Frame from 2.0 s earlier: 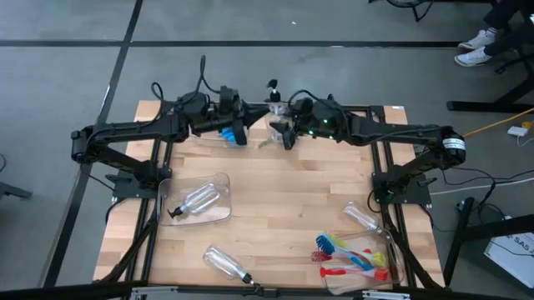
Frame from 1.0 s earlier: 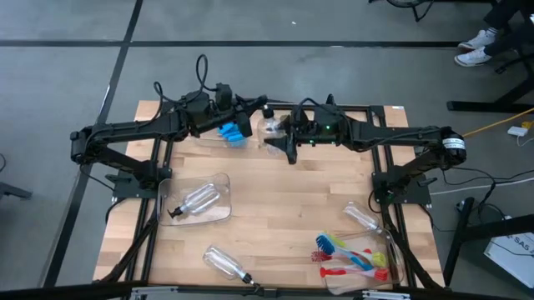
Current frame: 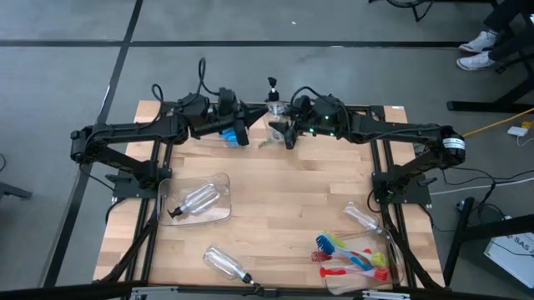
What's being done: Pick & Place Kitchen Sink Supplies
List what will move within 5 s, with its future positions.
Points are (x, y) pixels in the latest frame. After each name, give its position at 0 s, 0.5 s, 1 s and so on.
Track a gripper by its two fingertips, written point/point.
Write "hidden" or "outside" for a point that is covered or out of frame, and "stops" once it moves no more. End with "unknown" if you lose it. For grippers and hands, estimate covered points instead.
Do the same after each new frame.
clear pump bottle: (276, 114) (273, 123) (271, 128) (274, 121) (275, 120) (275, 121) (273, 124) (272, 120) (273, 118) (272, 121) (271, 125)
robot's left gripper: (268, 110)/(268, 110) (266, 105)/(266, 105) (263, 104)/(263, 104) (268, 111)/(268, 111) (272, 107)/(272, 107) (272, 107)/(272, 107) (264, 105)/(264, 105) (260, 102)/(260, 102) (266, 110)/(266, 110) stops
robot's right gripper: (270, 122)/(275, 113) (267, 131)/(270, 121) (266, 136)/(268, 126) (269, 125)/(272, 115) (268, 128)/(271, 118) (268, 129)/(271, 119) (267, 131)/(269, 121) (265, 136)/(266, 125) (266, 125)/(269, 115) (264, 131)/(266, 121) (265, 132)/(267, 122)

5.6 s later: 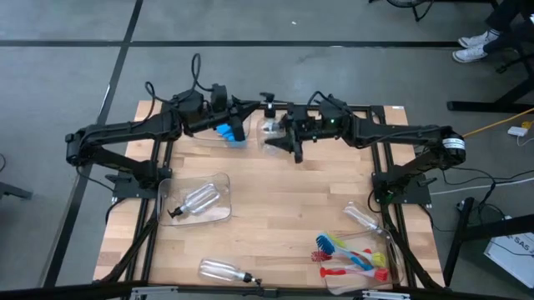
clear pump bottle: (270, 129) (272, 122) (272, 124) (271, 125) (271, 127) (270, 129) (270, 130) (270, 129) (269, 136) (269, 141) (269, 130)
robot's left gripper: (260, 103)/(260, 103) (266, 113)/(266, 113) (271, 110)/(271, 111) (268, 111)/(268, 111) (259, 103)/(259, 103) (253, 110)/(253, 110) (270, 121)/(270, 121) (269, 114)/(269, 114) (262, 104)/(262, 104) (258, 101)/(258, 101) (247, 123)/(247, 123)
robot's right gripper: (265, 140)/(265, 129) (266, 129)/(269, 119) (266, 134)/(268, 123) (265, 137)/(267, 126) (264, 145)/(264, 133) (264, 139)/(265, 127) (263, 138)/(265, 127) (263, 141)/(265, 129) (264, 153)/(262, 140) (263, 153)/(262, 140) (262, 140)/(263, 128)

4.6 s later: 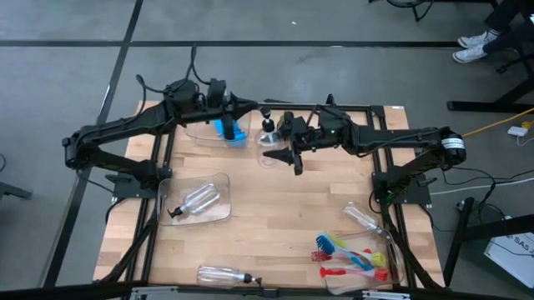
clear pump bottle: (269, 142) (270, 127) (269, 126) (268, 127) (267, 128) (267, 128) (267, 124) (267, 128) (266, 133) (266, 134) (267, 125)
robot's left gripper: (258, 104)/(258, 104) (250, 125)/(250, 125) (251, 129)/(251, 129) (268, 128)/(268, 128) (268, 117)/(268, 117) (258, 108)/(258, 108) (249, 108)/(249, 108) (270, 119)/(270, 119) (266, 111)/(266, 111) (258, 102)/(258, 102) (256, 116)/(256, 116)
robot's right gripper: (263, 152)/(262, 140) (262, 138)/(263, 126) (262, 137)/(264, 125) (260, 137)/(263, 126) (260, 140)/(262, 128) (260, 143)/(260, 131) (260, 135)/(262, 123) (260, 133)/(262, 122) (259, 138)/(261, 127) (259, 148)/(259, 135) (260, 133)/(263, 122)

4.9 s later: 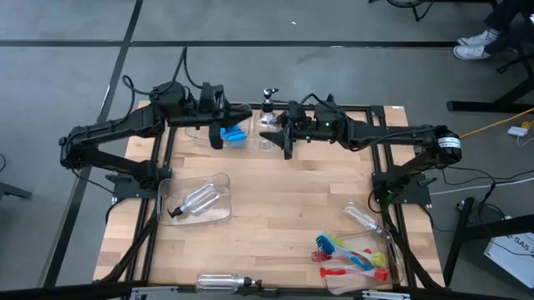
clear pump bottle: (267, 124) (267, 126) (267, 132) (266, 138) (266, 137) (267, 137) (267, 135) (266, 131) (266, 127) (256, 112) (244, 93)
robot's left gripper: (252, 113)/(252, 113) (271, 116)/(271, 116) (251, 101)/(251, 101) (257, 109)/(257, 114) (261, 113)/(259, 126) (272, 116)/(268, 129) (275, 115)/(273, 123) (275, 115)/(273, 123) (271, 109)/(271, 117) (259, 90)/(262, 97) (248, 77)/(254, 82)
robot's right gripper: (260, 133)/(263, 122) (259, 136)/(261, 125) (259, 148)/(259, 135) (259, 147)/(259, 135) (259, 148)/(259, 135) (259, 146)/(259, 134) (259, 147)/(259, 134) (259, 147)/(259, 134) (258, 143)/(261, 128) (260, 130)/(268, 111) (261, 124)/(271, 105)

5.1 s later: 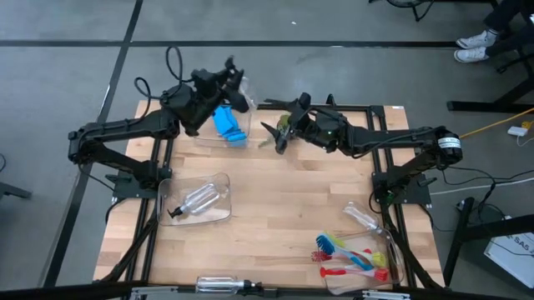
clear pump bottle: (241, 89) (240, 85) (238, 81) (237, 77) (237, 77) (239, 77) (242, 77) (241, 77) (241, 78) (236, 78) (226, 77)
robot's left gripper: (238, 69)/(245, 73) (235, 61)/(243, 64) (228, 56)/(235, 59) (227, 54)/(234, 57) (229, 55)/(235, 58) (229, 55)/(236, 58) (232, 56)/(238, 60) (232, 56)/(238, 60) (231, 56)/(238, 59) (232, 55)/(239, 59) (217, 50)/(224, 54)
robot's right gripper: (262, 122)/(272, 104) (253, 102)/(268, 86) (247, 89)/(265, 76) (240, 98)/(256, 82) (235, 104)/(249, 86) (242, 94)/(259, 78) (240, 93)/(259, 76) (235, 97)/(255, 79) (234, 96)/(253, 78) (237, 93)/(252, 79) (243, 105)/(259, 88)

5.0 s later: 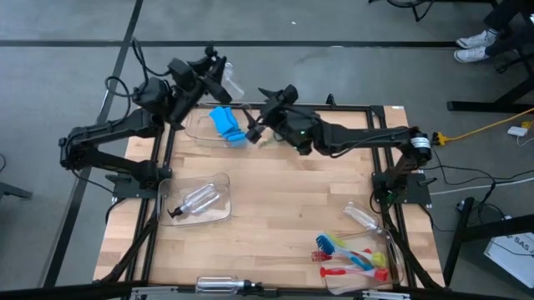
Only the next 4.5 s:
clear pump bottle: (226, 77) (220, 98) (224, 145) (206, 200) (201, 229) (204, 233) (209, 228) (211, 228) stops
robot's left gripper: (217, 50)/(224, 54) (216, 70)/(221, 76) (230, 125)/(230, 134) (215, 181)/(211, 191) (208, 220)/(199, 230) (208, 225)/(198, 235) (217, 215)/(208, 225) (225, 220)/(215, 229) (229, 216)/(219, 225) (226, 215)/(216, 224)
robot's right gripper: (243, 105)/(259, 88) (263, 115)/(277, 97) (282, 131)/(295, 112) (276, 160)/(287, 143) (238, 233)/(231, 207) (228, 240)/(222, 217) (229, 240)/(220, 215) (231, 242)/(220, 216) (229, 239)/(219, 213) (228, 238)/(220, 213)

